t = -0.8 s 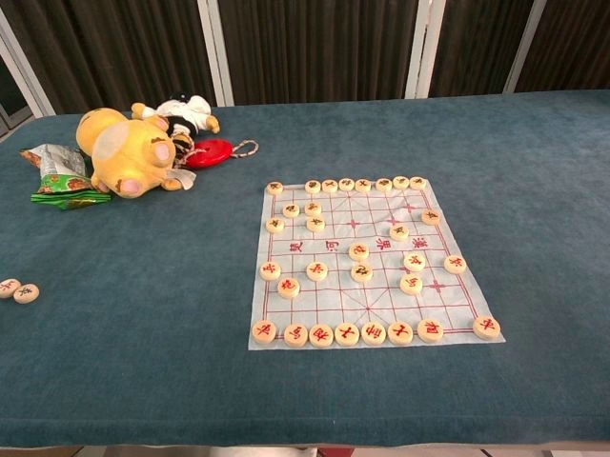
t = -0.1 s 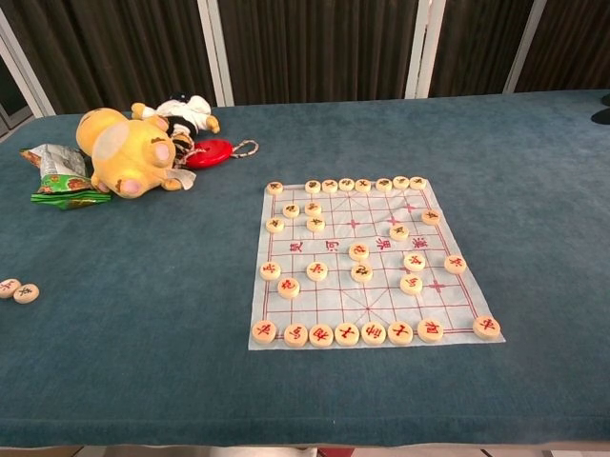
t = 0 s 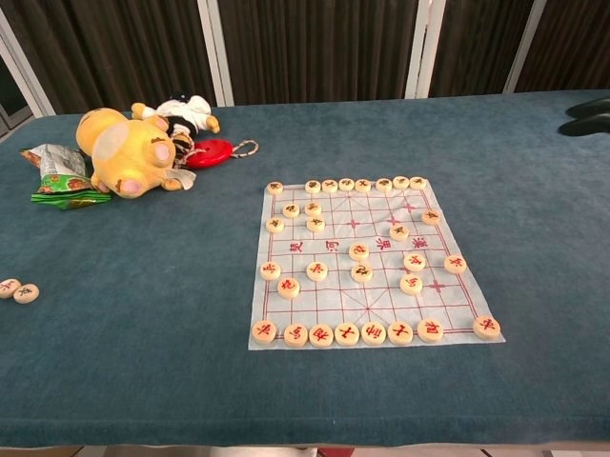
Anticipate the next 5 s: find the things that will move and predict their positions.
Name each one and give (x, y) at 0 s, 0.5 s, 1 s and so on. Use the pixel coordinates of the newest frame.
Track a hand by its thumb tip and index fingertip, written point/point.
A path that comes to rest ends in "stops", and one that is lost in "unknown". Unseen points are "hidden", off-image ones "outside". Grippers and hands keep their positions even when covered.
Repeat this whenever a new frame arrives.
round wooden xiangqi piece, red cannon: (289, 288) (289, 288) (289, 288) (289, 288) (289, 288) (289, 288) (289, 288) (291, 289) (303, 280) (327, 276) (352, 278)
silver and black robot hand: (608, 259)/(559, 130) (506, 279)/(414, 161) (427, 271)/(366, 196) (363, 281)/(327, 237) (319, 292)/(296, 263) (297, 297)/(280, 275) (292, 299)/(279, 280) (294, 300)/(283, 283) (306, 291)/(294, 273) (331, 287)/(318, 269) (357, 288)/(343, 270)

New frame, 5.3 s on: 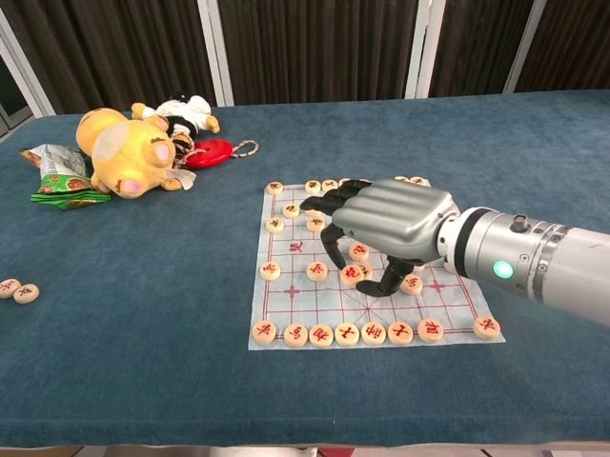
round wooden xiangqi piece, red cannon: (352, 276) (349, 273) (349, 272) (346, 269) (345, 270) (342, 274) (339, 279) (336, 284) stops
silver and black robot hand: (356, 286)/(343, 268) (354, 284)/(340, 265) (353, 282)/(340, 264) (350, 280)/(336, 262) (349, 281)/(336, 263) (346, 285)/(333, 266) (342, 290)/(330, 271) (340, 295)/(326, 277) (344, 295)/(324, 275) (361, 276)/(335, 247) (431, 217)/(389, 166)

